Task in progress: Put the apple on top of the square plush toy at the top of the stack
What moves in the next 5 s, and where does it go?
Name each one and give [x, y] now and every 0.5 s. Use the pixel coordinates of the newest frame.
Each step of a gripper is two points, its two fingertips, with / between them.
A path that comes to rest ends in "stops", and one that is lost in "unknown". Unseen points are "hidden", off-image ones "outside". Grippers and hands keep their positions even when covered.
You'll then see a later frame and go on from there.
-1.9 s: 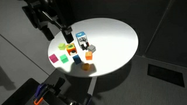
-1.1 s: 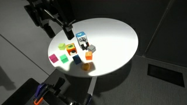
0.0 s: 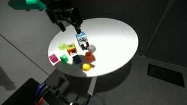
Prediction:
gripper: [79, 33]/[65, 31] [83, 40]/[70, 37] [87, 45]/[75, 42] [87, 47]/[75, 44] [87, 47]/[75, 45] [87, 55]/[76, 52] [88, 60]/[77, 58] [89, 62]/[78, 61] [90, 64]/[80, 63] [91, 66]/[81, 65] [91, 67]/[83, 66]

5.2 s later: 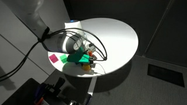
yellow-orange apple: [86, 67] [86, 65] [86, 60] [85, 54] [86, 52] [86, 52] [85, 50] [84, 43] [82, 36] [80, 31] [79, 30]
gripper: [91, 66]/[83, 66] [91, 66]/[83, 65] [90, 60]/[83, 59] [90, 53]/[82, 53] [90, 52]/[83, 51] [90, 52]/[83, 51] [90, 51]/[83, 50] [89, 43]/[82, 43] [86, 35]/[79, 36] [84, 30]/[77, 30] [83, 30]/[76, 30]

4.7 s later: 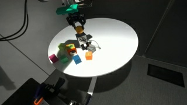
yellow-orange apple: [79, 29] [78, 31] [79, 31] [79, 32] [79, 33] stops
gripper: [83, 29]/[76, 30] [82, 30]/[75, 31] [82, 31]/[76, 31] [83, 32]/[76, 32] [83, 33]/[76, 33] [84, 32]/[74, 33] [83, 31]/[74, 31] [81, 27]/[72, 28] [79, 26]/[69, 27] [76, 27]/[66, 27] [74, 28]/[63, 29]

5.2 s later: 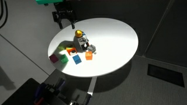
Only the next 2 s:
gripper: [73, 29]/[62, 29] [69, 30]/[57, 30] [65, 29]/[52, 29] [64, 26]/[51, 26] [65, 24]/[52, 25]

